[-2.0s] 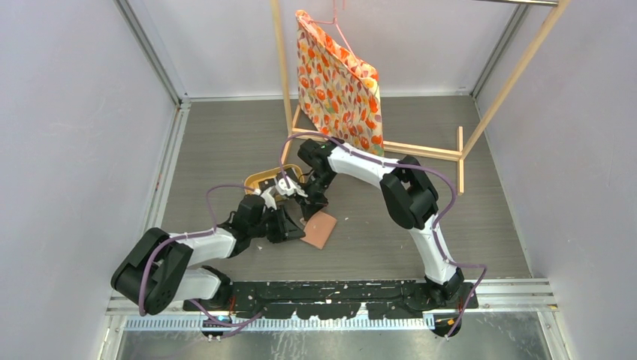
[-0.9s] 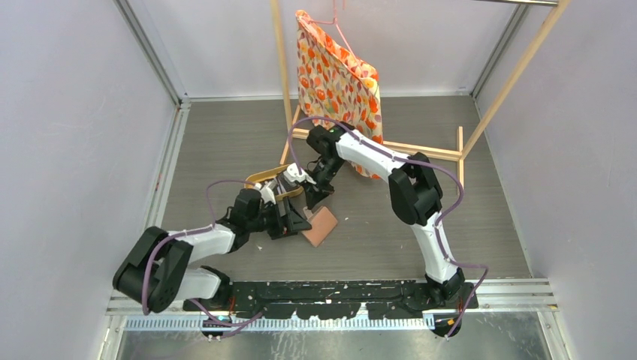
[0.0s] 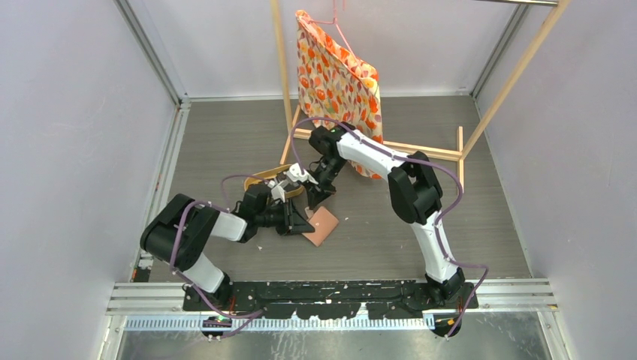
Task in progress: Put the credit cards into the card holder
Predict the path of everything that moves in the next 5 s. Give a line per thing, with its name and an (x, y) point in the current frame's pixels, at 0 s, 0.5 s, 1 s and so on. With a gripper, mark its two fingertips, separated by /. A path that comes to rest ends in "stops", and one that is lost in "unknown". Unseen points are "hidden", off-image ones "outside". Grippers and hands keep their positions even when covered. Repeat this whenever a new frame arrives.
robot's right gripper: (310, 208)/(310, 208) (319, 219)/(319, 219) (321, 221)/(321, 221) stops

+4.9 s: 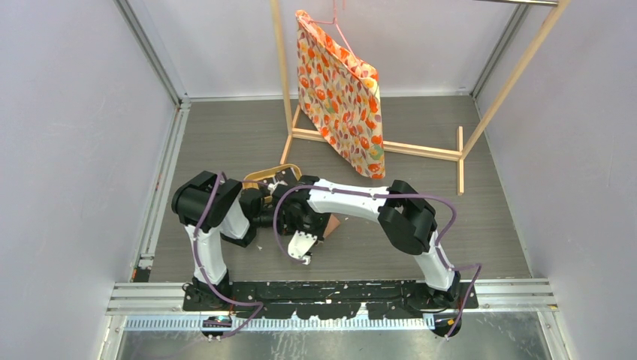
robot's left gripper: (311, 228)/(312, 227) (309, 228)/(312, 224) (309, 227)/(313, 221) (310, 228)/(314, 222) (315, 228)/(319, 221) (317, 227)/(320, 222) stops
robot's right gripper: (323, 224)/(323, 224) (322, 223)/(322, 223) (322, 223)/(322, 223) (322, 223)/(322, 223) (326, 222)/(326, 222) (328, 222)/(328, 222) (328, 222)/(328, 222) (328, 222)/(328, 222) (328, 222)/(328, 222) (332, 225)/(328, 223) (335, 220)/(327, 211)

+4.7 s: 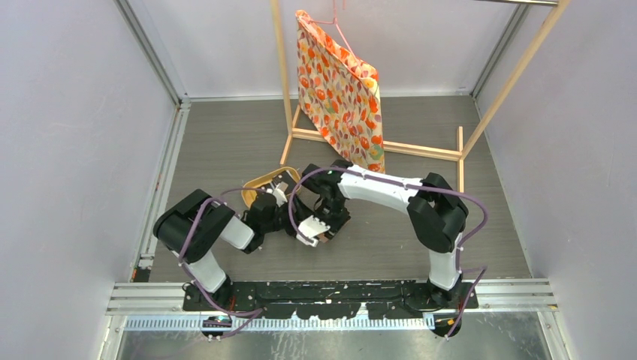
robot's right gripper: (337, 229)/(328, 224) (334, 208)/(327, 197) (322, 214)/(315, 204) (320, 213)/(317, 208) (318, 209)/(318, 209) (323, 219)/(323, 219) (326, 218)/(321, 212) (321, 215)/(312, 202) (318, 214)/(313, 208) stops

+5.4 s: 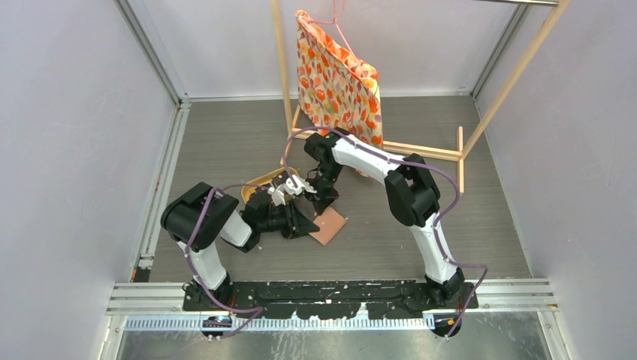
robot's right gripper: (318, 214)/(318, 214) (321, 222)/(321, 222) (322, 223)/(322, 223) (323, 223)/(323, 223) (324, 224)/(323, 224) (326, 226)/(323, 224) (333, 235)/(330, 232) (337, 240)/(332, 235) (323, 221)/(315, 208) (318, 217)/(314, 211) (317, 218)/(315, 216)

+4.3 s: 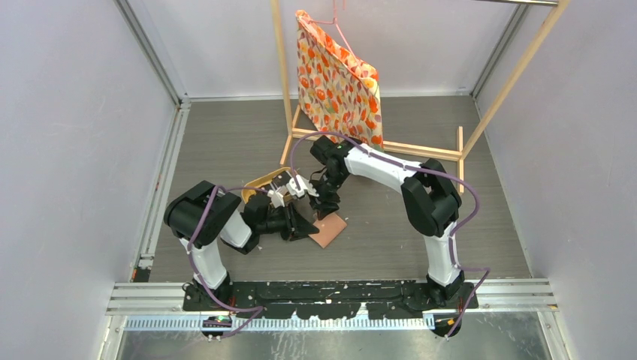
robot's right gripper: (319, 219)/(314, 211) (317, 219)/(314, 214) (317, 218)/(316, 217) (320, 224)/(320, 223) (320, 224)/(320, 223) (321, 225)/(320, 224) (321, 225)/(320, 224) (323, 228)/(321, 225) (325, 230)/(322, 225) stops

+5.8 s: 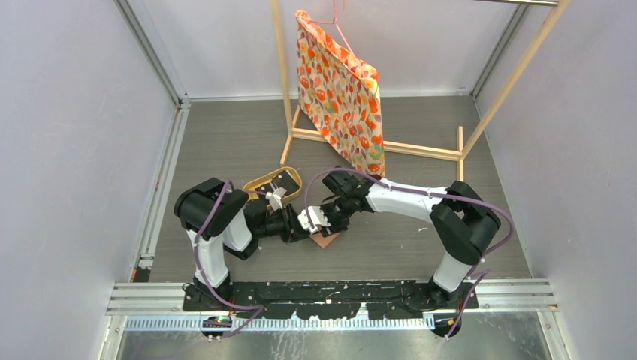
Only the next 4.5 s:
robot's left gripper: (315, 233)/(317, 230) (311, 233)/(315, 229) (298, 236)/(306, 229) (302, 226)/(310, 222) (304, 226)/(313, 222) (308, 226)/(317, 222) stops

